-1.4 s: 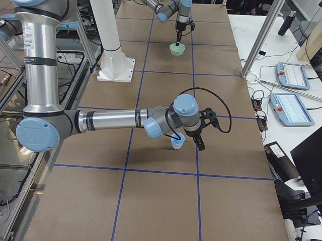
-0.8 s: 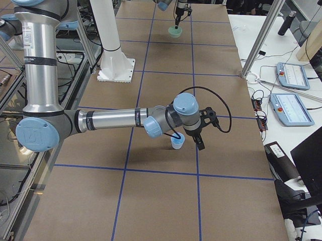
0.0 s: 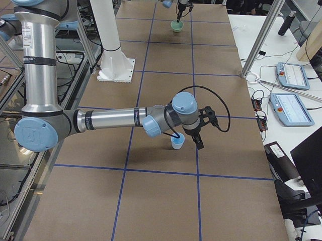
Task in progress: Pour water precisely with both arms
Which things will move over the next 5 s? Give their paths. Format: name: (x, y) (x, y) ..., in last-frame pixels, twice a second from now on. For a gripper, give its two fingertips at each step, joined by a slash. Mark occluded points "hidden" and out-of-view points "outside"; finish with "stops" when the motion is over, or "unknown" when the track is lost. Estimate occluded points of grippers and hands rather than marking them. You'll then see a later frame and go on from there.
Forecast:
robot's left gripper: (179, 23)/(178, 23) (180, 19)/(179, 22) (185, 9)/(184, 13) outside/(188, 3) outside outside outside outside outside outside outside
robot's right gripper: (193, 131)/(200, 146) (193, 131)/(200, 146) (190, 129)/(195, 145) (183, 131)/(185, 147) (180, 135)/(181, 151) (179, 137)/(180, 153) (177, 139)/(178, 156) (177, 140)/(178, 156) (175, 139)/(175, 156) (173, 139)/(172, 156) (172, 139)/(172, 156)

